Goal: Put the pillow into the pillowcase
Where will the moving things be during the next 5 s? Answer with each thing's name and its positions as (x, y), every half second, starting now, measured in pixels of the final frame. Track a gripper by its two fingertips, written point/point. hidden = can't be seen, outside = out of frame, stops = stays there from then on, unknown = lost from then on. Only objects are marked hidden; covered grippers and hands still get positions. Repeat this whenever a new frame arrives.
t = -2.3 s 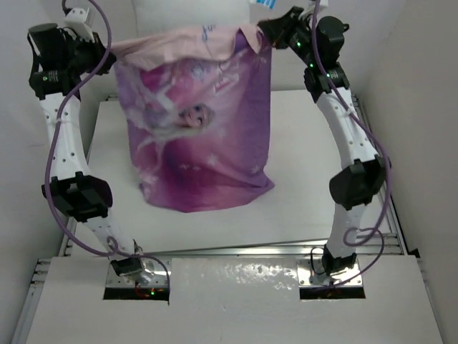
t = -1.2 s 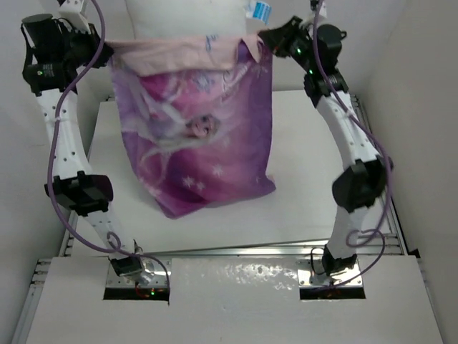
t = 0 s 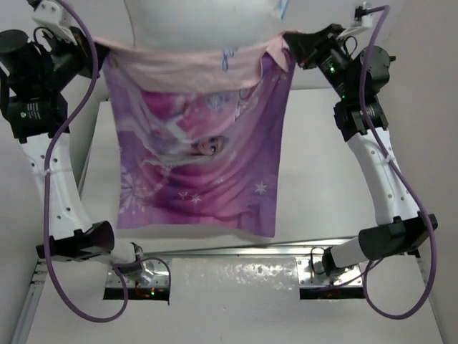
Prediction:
white pillow: (200, 72) (195, 35) (196, 61) (186, 74) (182, 70) (188, 76) (185, 81) (181, 65) (179, 39) (199, 67) (185, 47)
pink and purple pillowcase: (198, 135) (196, 73) (201, 106) (201, 127) (194, 120) (204, 120) (210, 131) (202, 115) (188, 86) (210, 135) (193, 89)
robot's left gripper: (103, 44)/(104, 44) (99, 35)/(100, 35) (110, 51)/(111, 51) (110, 69)/(111, 69) (111, 97)/(112, 97) (122, 110)/(123, 110) (113, 90)/(114, 90) (131, 157)/(132, 157) (86, 60)/(87, 60) (91, 59)/(92, 60) (75, 27)/(76, 27)
robot's right gripper: (288, 32)/(289, 32) (297, 17)/(298, 17) (263, 19)/(264, 19) (262, 37)/(263, 37) (263, 79)/(264, 79) (266, 71)/(267, 72) (264, 50)/(265, 50) (263, 123)/(264, 123) (283, 32)/(284, 32) (280, 12)/(280, 12) (276, 11)/(277, 11)

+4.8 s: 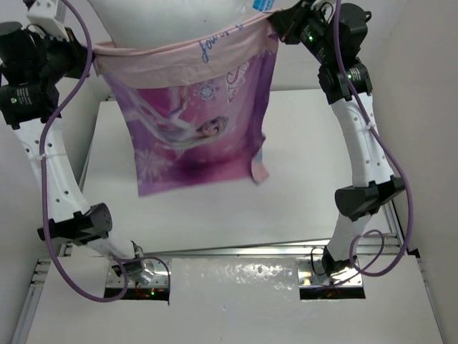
white pillow: (188, 57) (185, 66) (196, 200) (195, 189) (173, 152) (162, 140) (161, 140) (160, 140) (154, 132) (155, 117) (157, 110)
pink and purple pillowcase: (193, 104) (196, 89) (211, 164) (207, 160) (177, 141) (163, 128) (163, 128) (163, 128) (161, 129) (163, 125) (163, 121)
robot's left gripper: (89, 52)/(91, 53) (95, 75)/(97, 75) (117, 205)/(136, 216) (82, 153)/(110, 170) (143, 135)/(162, 151) (148, 125)/(168, 140) (150, 125)/(164, 136) (158, 127)/(159, 127) (163, 120)/(164, 121) (165, 95)/(166, 96) (175, 136)/(180, 143)
robot's right gripper: (271, 14)/(272, 14) (275, 63)/(276, 62) (264, 201)/(276, 195) (244, 200)/(260, 194) (196, 126)/(205, 121) (221, 147)/(237, 137) (200, 189)/(217, 182) (177, 184)/(193, 189) (167, 147)/(168, 147) (169, 90)/(171, 89) (177, 92)/(179, 92)

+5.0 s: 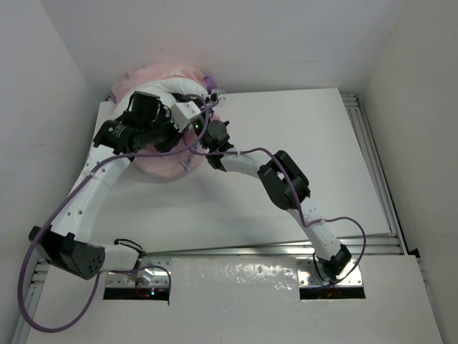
white pillow: (157, 109) (156, 109) (157, 111) (161, 110) (160, 108) (156, 111) (159, 125) (165, 130) (166, 130) (162, 130) (161, 134)
robot's left gripper: (175, 139)/(179, 144) (155, 158)/(163, 171) (161, 159)/(174, 169) (159, 152)/(173, 160) (165, 162)/(166, 162) (166, 155)/(167, 156) (164, 173)/(164, 174) (172, 180)/(172, 181) (174, 181)/(174, 182) (175, 188)/(175, 189) (173, 133)/(183, 146)
robot's right gripper: (176, 92)/(178, 91) (174, 92)/(175, 92) (176, 100)/(177, 100) (185, 106)/(186, 106) (184, 102)/(185, 102) (165, 101)/(166, 101) (177, 151)/(190, 144) (207, 171)/(216, 174) (210, 170)/(224, 172) (193, 157)/(198, 158) (196, 163)/(196, 163)

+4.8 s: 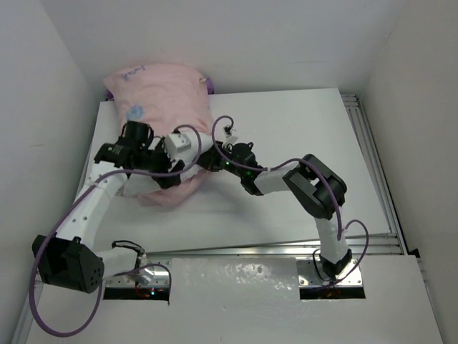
white pillow: (160, 133) (163, 136) (163, 136) (163, 136) (163, 136) (163, 136) (163, 134) (159, 137) (138, 156) (130, 165) (129, 167)
pink and purple pillowcase: (162, 124) (162, 124) (162, 124) (162, 124) (162, 124) (162, 124) (159, 128) (152, 136) (128, 156) (118, 164) (117, 164)
robot's left gripper: (173, 168)/(181, 182) (166, 139)/(176, 153) (161, 128)/(172, 141) (164, 122)/(176, 135) (165, 119)/(173, 128) (164, 122)/(172, 131) (176, 129)/(177, 130) (183, 120)/(184, 121) (171, 116)/(172, 116) (184, 133)/(185, 134) (165, 128)/(183, 148)
robot's right gripper: (194, 158)/(194, 158) (197, 166)/(198, 166) (197, 166)/(198, 166) (197, 166)/(198, 166) (197, 165)/(198, 166) (196, 167)/(197, 167) (195, 165)/(195, 165) (185, 103)/(186, 102) (181, 142)/(182, 141) (170, 153)/(171, 153) (174, 158)/(175, 158)

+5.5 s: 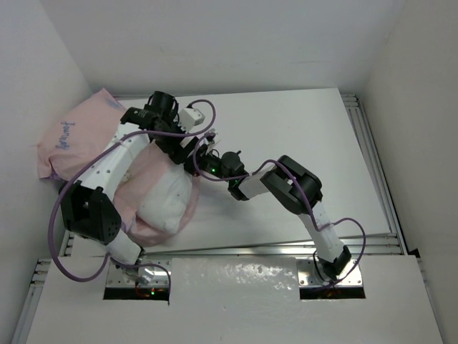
white pillow: (129, 168) (129, 166) (129, 165) (128, 163) (131, 163) (132, 164) (132, 164) (132, 165) (133, 168) (136, 170) (139, 171)
pink and purple pillowcase: (117, 163) (117, 163) (117, 162) (117, 161) (122, 162) (123, 161) (123, 161) (123, 161) (123, 163) (126, 163) (130, 163)
robot's left gripper: (169, 143)/(186, 161) (170, 152)/(171, 154) (161, 145)/(162, 147) (159, 140)/(160, 142) (163, 148)/(165, 151) (172, 149)/(173, 151) (172, 149)/(173, 151) (172, 149)/(173, 151) (173, 152)/(178, 161) (219, 150)/(221, 166) (202, 168)/(205, 176)
robot's right gripper: (175, 162)/(176, 161) (181, 165)/(187, 160) (194, 163)/(201, 160) (178, 165)/(179, 164) (228, 164)/(228, 165) (227, 160)/(234, 158) (199, 166)/(207, 162) (200, 165)/(208, 161) (215, 174)/(216, 174) (211, 166)/(212, 166) (222, 175)/(223, 175)

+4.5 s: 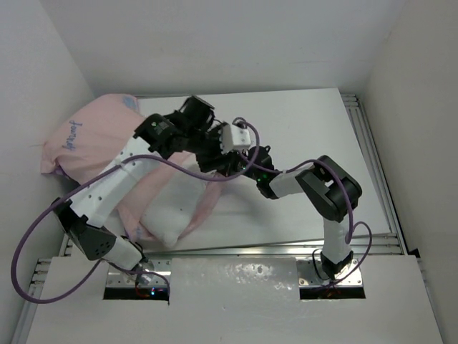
white pillow: (136, 170) (139, 171) (135, 169) (134, 168) (135, 168) (135, 168) (135, 166) (142, 150) (157, 126) (182, 104) (185, 104)
pink and purple pillowcase: (126, 163) (130, 163) (127, 160) (125, 159) (125, 159) (125, 159) (126, 158) (134, 150) (150, 134) (172, 116) (170, 115)
robot's left gripper: (219, 151)/(221, 166) (202, 168)/(205, 176) (183, 178)/(187, 187) (189, 169)/(199, 189) (186, 140)/(197, 163) (113, 175)/(135, 196) (115, 192)/(134, 210) (130, 190)/(131, 191) (149, 91)/(150, 92) (144, 59)/(145, 60) (146, 56)/(147, 56)
robot's right gripper: (211, 166)/(212, 166) (222, 175)/(223, 175) (226, 184)/(226, 184) (220, 170)/(231, 166) (207, 126)/(217, 119) (181, 166)/(185, 150) (181, 171)/(190, 153) (184, 158)/(185, 157) (195, 93)/(203, 90) (292, 61)/(311, 58) (249, 111)/(263, 111)

